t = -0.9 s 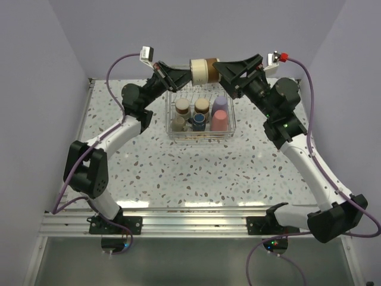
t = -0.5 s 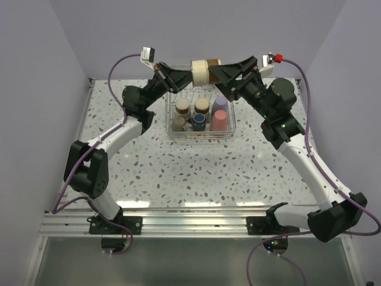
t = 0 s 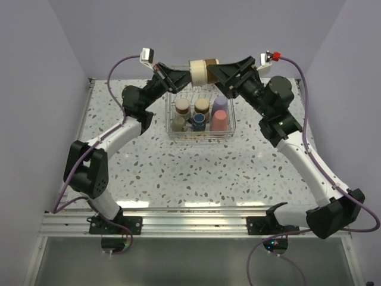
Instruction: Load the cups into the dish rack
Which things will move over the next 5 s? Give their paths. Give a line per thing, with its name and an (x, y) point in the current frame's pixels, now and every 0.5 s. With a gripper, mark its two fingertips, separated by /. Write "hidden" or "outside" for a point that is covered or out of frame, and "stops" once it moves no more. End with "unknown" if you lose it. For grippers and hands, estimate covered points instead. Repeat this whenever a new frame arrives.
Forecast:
cream cup with brown band: (204, 72) (198, 60) (188, 48) hidden hidden hidden (195, 79) stops
robot's left gripper: (197, 73)/(197, 72) (173, 82)/(182, 71) (145, 98)/(162, 88) (148, 109)/(164, 100) (148, 114)/(165, 107) (149, 116)/(165, 109) (148, 118)/(165, 110) (141, 115)/(159, 106) (114, 126)/(135, 117) (103, 153)/(124, 147) (105, 140)/(124, 135)
robot's right gripper: (208, 67)/(211, 77) (201, 55)/(211, 63) (188, 49)/(202, 52) (189, 67)/(203, 67) (190, 69)/(203, 69) (188, 72)/(204, 71) (184, 72)/(202, 71) (182, 44)/(205, 41) (212, 99)/(234, 96) (231, 131)/(253, 128) (236, 147)/(257, 143)

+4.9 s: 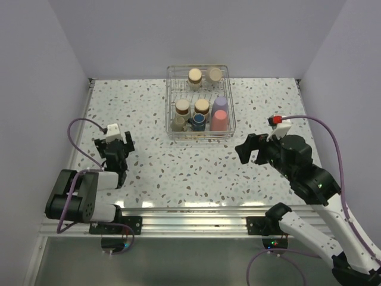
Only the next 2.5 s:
robot's left gripper: (105, 143)/(125, 138) (112, 140)/(132, 139) stops
robot's right gripper: (236, 147)/(257, 143) (231, 149)/(252, 145) (232, 155)/(253, 154) (234, 149)/(255, 148) (241, 152)/(262, 152) (247, 147)/(269, 148)

